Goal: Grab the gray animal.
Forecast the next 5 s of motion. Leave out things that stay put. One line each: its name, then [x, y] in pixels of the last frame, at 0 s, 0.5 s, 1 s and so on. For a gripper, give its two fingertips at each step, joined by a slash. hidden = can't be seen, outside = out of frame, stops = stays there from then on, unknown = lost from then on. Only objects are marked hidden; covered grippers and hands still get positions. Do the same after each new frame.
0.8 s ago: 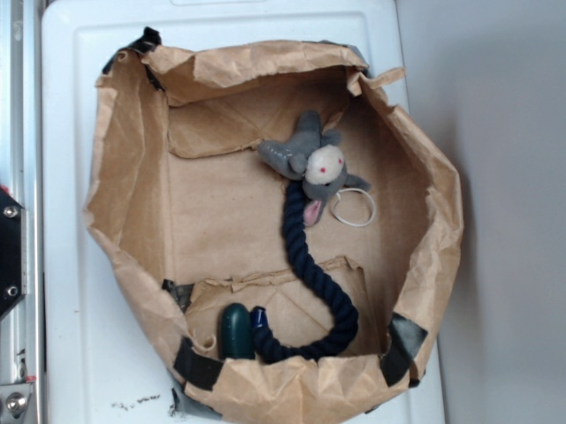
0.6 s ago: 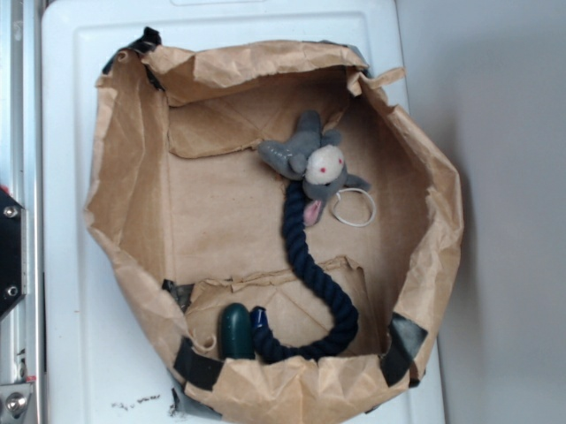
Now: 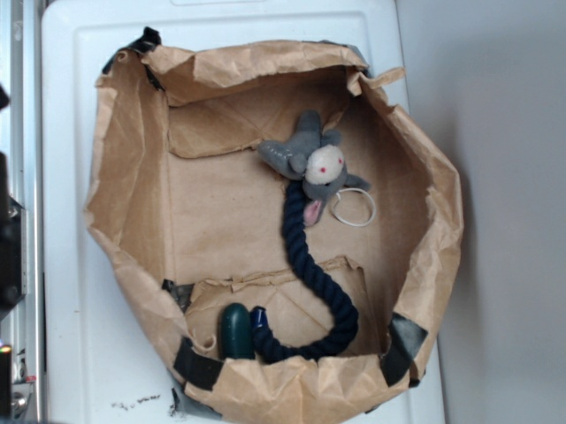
black robot gripper: outside [112, 246]/[107, 325] [210, 195]/[200, 272] [287, 155]/[274, 230] [287, 155]/[274, 230] [317, 151]/[304, 222] [318, 148]/[305, 213] [315, 144]/[301, 203] [319, 136]/[305, 194] [317, 136]/[301, 190] [312, 140]/[295, 190]

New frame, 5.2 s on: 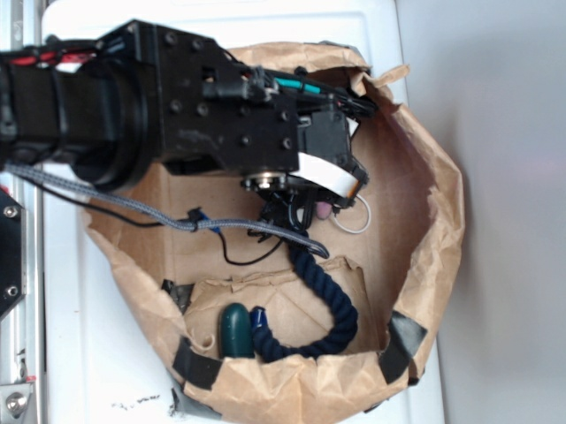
gray plush donkey: [317, 166] [312, 167] [305, 167] [305, 167] [305, 167] [305, 167] [305, 167] [304, 166] [296, 166] stops
black robot gripper: [310, 141]/[293, 190] [294, 144]/[277, 189] [258, 141]/[239, 193] [253, 130]/[228, 193] [270, 146]/[248, 210] [282, 126]/[261, 188] [292, 110]/[272, 168] [296, 114]/[278, 168] [292, 128]/[274, 172] [291, 139]/[279, 171] [289, 147]/[281, 168]

